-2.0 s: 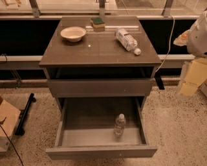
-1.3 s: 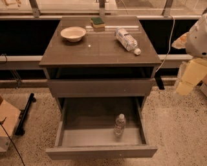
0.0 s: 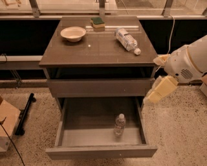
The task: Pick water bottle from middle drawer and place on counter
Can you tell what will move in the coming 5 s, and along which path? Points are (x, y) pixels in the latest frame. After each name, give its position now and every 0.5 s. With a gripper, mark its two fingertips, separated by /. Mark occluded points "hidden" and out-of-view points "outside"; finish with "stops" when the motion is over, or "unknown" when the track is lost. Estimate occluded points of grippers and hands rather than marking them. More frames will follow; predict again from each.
robot gripper with yellow fingers: (146, 102)/(154, 61) (137, 112)/(146, 70) (129, 121)/(138, 80) (125, 122)/(137, 84) (121, 123)/(136, 87) (119, 125)/(135, 92) (117, 128)/(134, 97) (116, 131)/(132, 102) (116, 132)/(132, 104) (115, 132)/(131, 104) (114, 132)/(129, 105)

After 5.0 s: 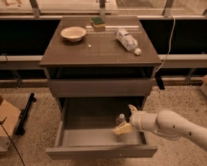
clear water bottle: (120, 125) (120, 125) (120, 125) (120, 125) (119, 125) (120, 122) (123, 115) (129, 106) (134, 91) (136, 73) (137, 67)
robot gripper with yellow fingers: (114, 132)/(129, 105) (112, 132)/(128, 107) (111, 133)/(127, 110) (110, 132)/(125, 113) (110, 127)/(120, 116) (112, 122)/(122, 112) (115, 114)/(125, 104) (121, 106)/(130, 93) (125, 93)/(136, 75) (126, 76)/(138, 54) (126, 70)/(139, 47)

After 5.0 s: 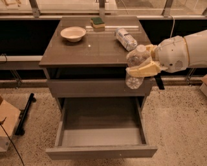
clear water bottle: (137, 67) (138, 58) (136, 47) (133, 37) (129, 33) (126, 33) (120, 35) (115, 36) (109, 34) (104, 33) (101, 33)
robot gripper with yellow fingers: (126, 70)/(139, 47) (126, 61)/(141, 40) (124, 51)/(139, 30) (121, 42)/(135, 21) (118, 36)/(129, 16) (115, 36)/(125, 18) (110, 37)/(119, 22) (105, 37)/(114, 23) (99, 36)/(108, 21) (94, 36)/(103, 21) (91, 36)/(99, 21)

